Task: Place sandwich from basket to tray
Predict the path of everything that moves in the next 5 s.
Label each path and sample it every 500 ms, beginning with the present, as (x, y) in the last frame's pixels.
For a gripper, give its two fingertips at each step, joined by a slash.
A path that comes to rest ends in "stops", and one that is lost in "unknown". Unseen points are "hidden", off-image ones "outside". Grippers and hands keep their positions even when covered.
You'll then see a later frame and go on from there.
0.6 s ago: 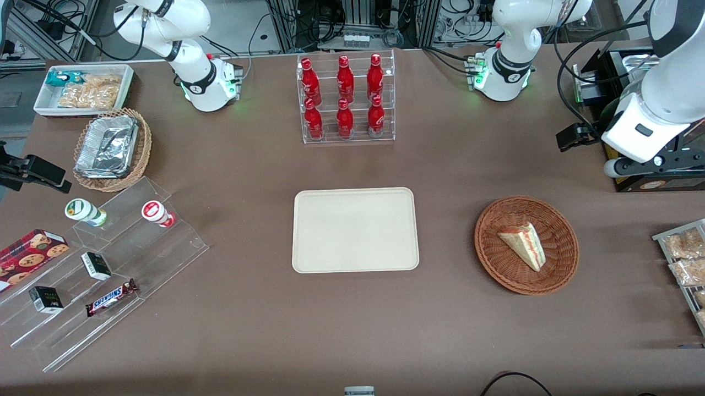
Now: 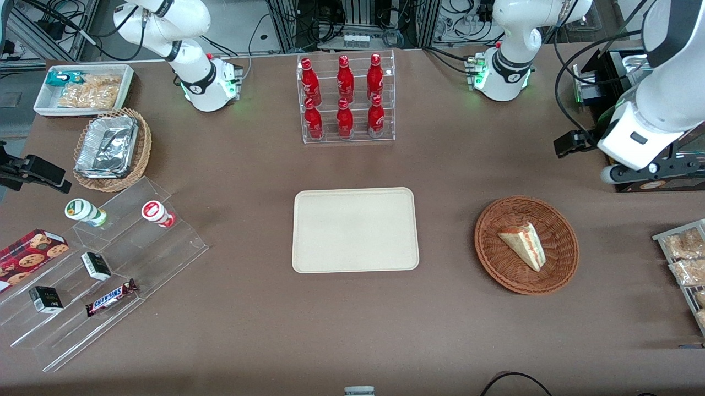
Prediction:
triangular sandwich: (524, 244) (524, 244) (524, 244) (524, 244) (524, 246) (524, 249) (492, 244) (427, 231) (379, 225) (357, 228) (356, 228)
gripper: (560, 155)/(605, 148) (537, 198)/(573, 192) (521, 226)/(546, 207) (520, 241)/(542, 221) (511, 246)/(530, 225) (514, 243)/(523, 233) (502, 241)/(506, 238) (418, 206)/(423, 206) (371, 209)/(377, 209) (356, 213)/(363, 213) (350, 218)/(369, 216)

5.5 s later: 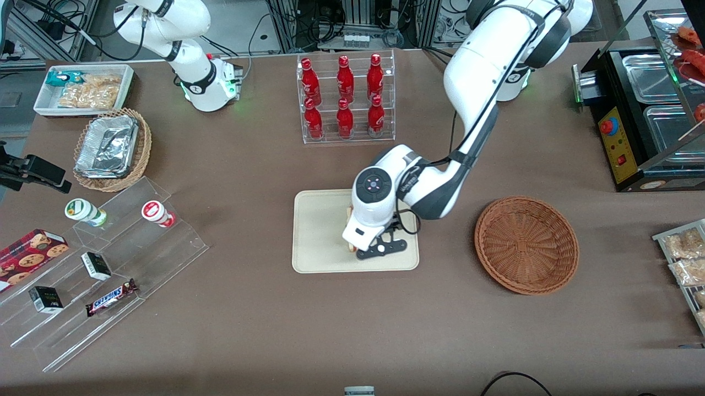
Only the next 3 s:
gripper: (359, 239)/(389, 233) (433, 254)/(467, 242) (513, 230)/(553, 221) (555, 195)/(599, 188) (583, 162)/(629, 155) (584, 128)/(632, 122) (579, 131)/(627, 125)

